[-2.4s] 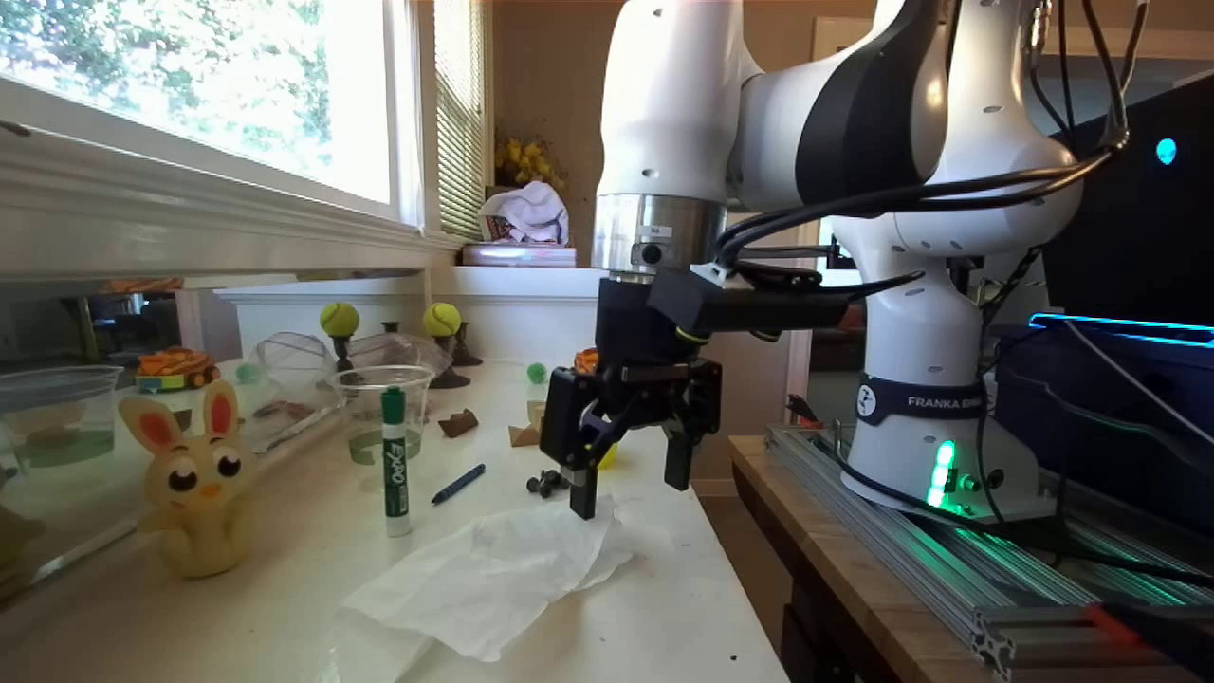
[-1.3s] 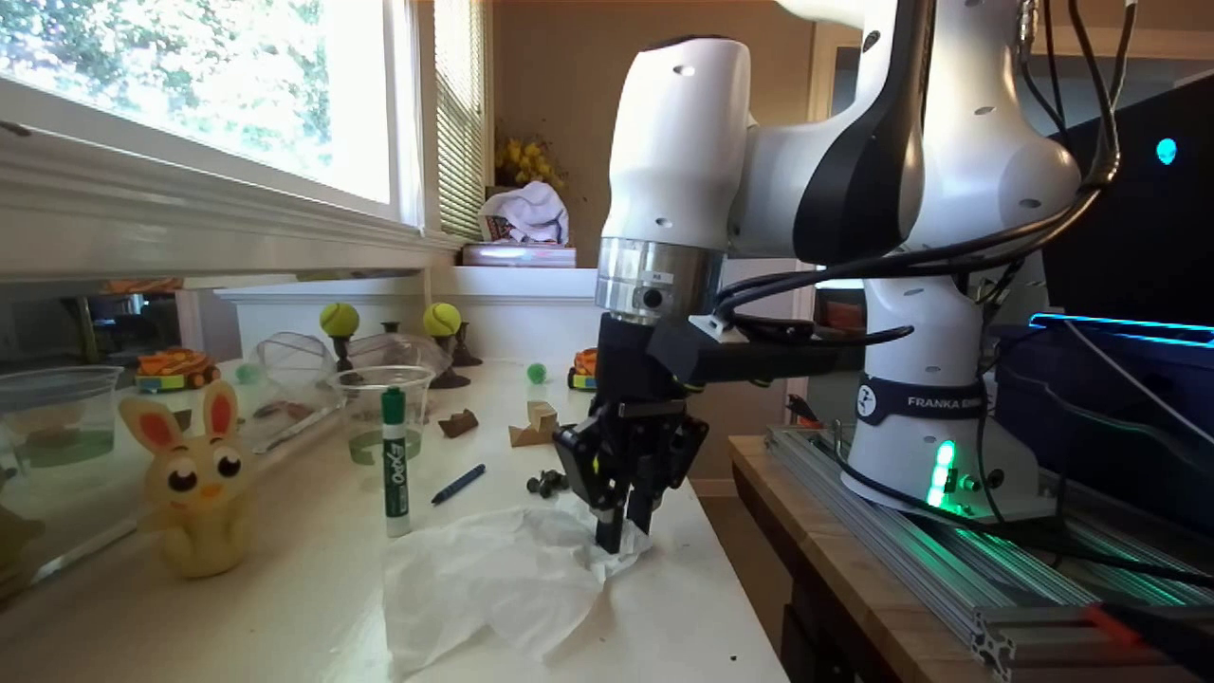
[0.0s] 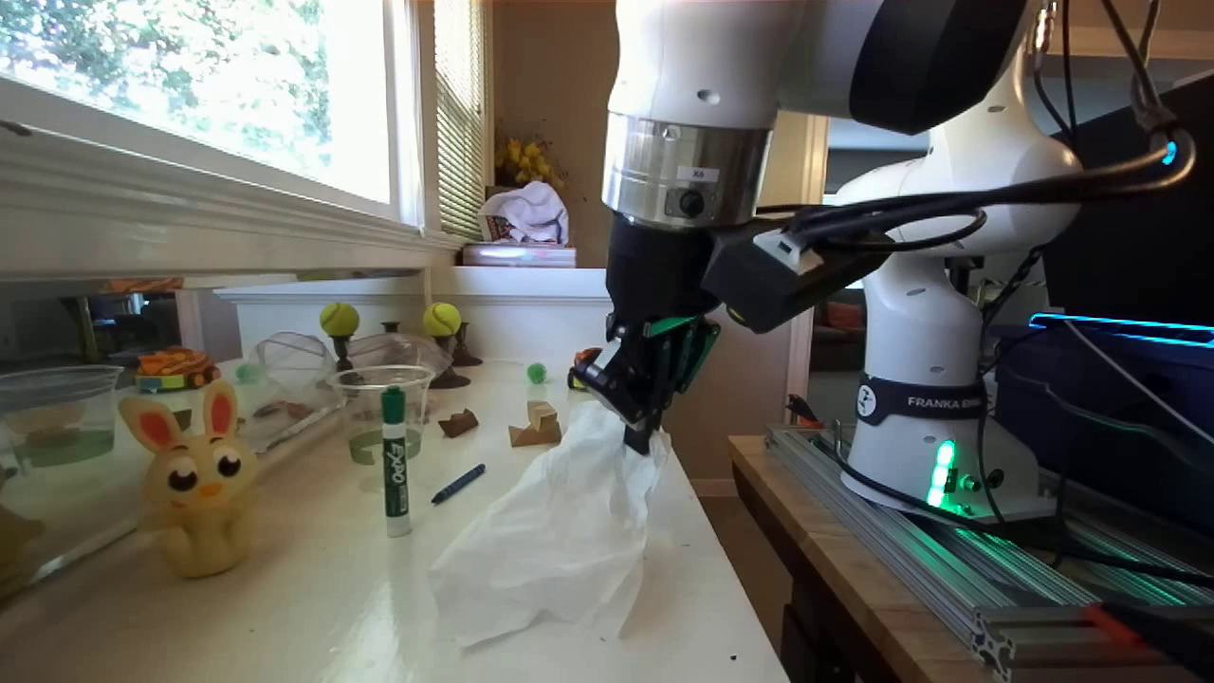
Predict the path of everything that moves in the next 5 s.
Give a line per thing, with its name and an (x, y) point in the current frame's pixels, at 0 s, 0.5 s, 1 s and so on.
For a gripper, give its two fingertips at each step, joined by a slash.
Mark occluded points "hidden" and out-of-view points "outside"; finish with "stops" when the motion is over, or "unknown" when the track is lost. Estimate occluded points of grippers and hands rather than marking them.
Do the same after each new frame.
white paper tissue: (558, 535) (580, 508) (589, 507) (579, 524) (562, 544) (561, 441) (568, 449) (553, 474) (541, 491) (534, 500) (519, 523)
gripper: (636, 444)/(635, 445) (638, 415)/(637, 416) (646, 396)/(645, 397) (627, 430)/(627, 431) (612, 439)/(611, 440) (600, 341)/(599, 343) (608, 352)/(608, 353) (598, 390)/(597, 392) (596, 424)/(595, 426) (596, 438)/(595, 440) (580, 457)/(579, 458)

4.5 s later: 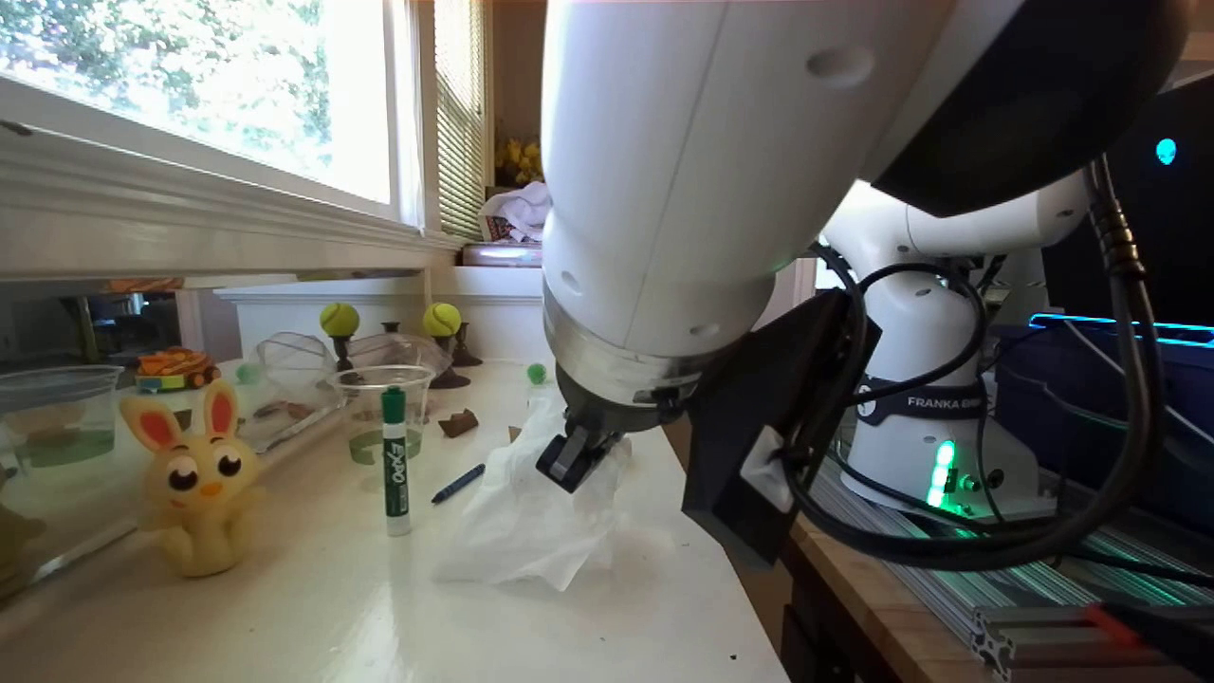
white paper tissue: (533, 501) (518, 525) (500, 553) (491, 570) (488, 580) (486, 584) (481, 592) (449, 609) stops
gripper: (596, 440)/(595, 441) (579, 458)/(578, 459) (572, 488)/(571, 490) (565, 511)/(564, 512) (561, 523)/(560, 524) (562, 535)/(560, 537) (568, 526)/(551, 547) (586, 499)/(527, 569) (600, 420)/(516, 501) (619, 312)/(535, 379) (662, 187)/(608, 209)

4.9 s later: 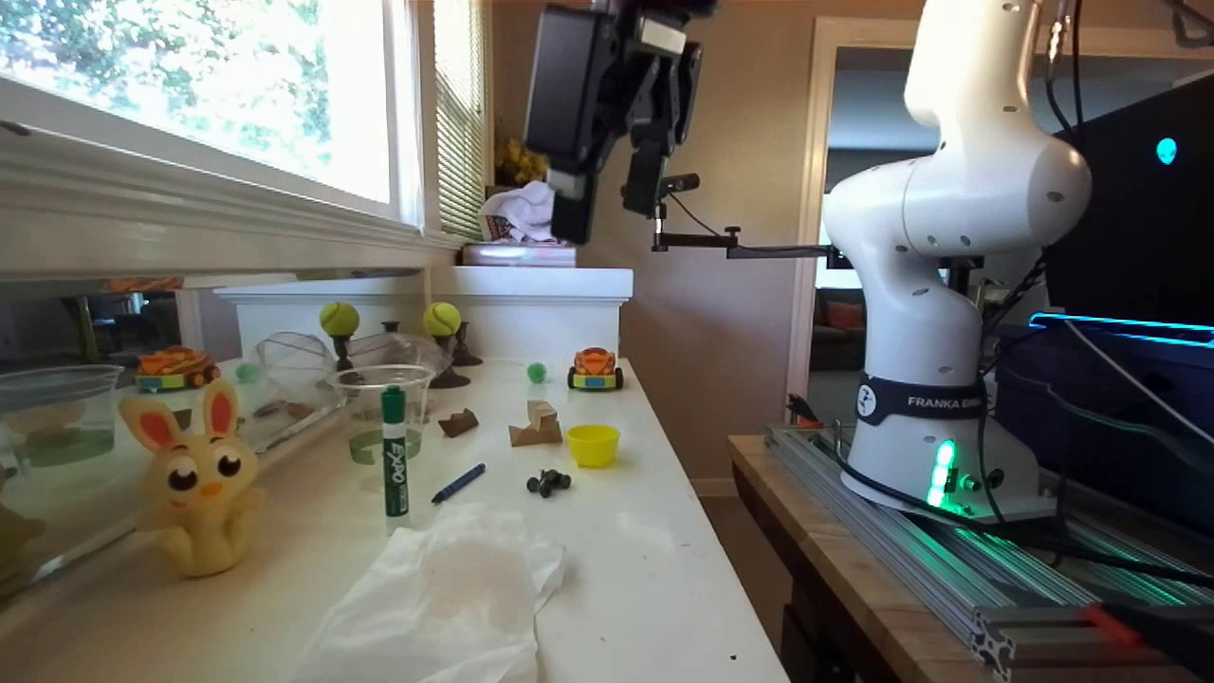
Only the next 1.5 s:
gripper: (633, 209)/(568, 233) (688, 172)/(641, 192) (658, 174)/(641, 196) (643, 178)/(629, 185)

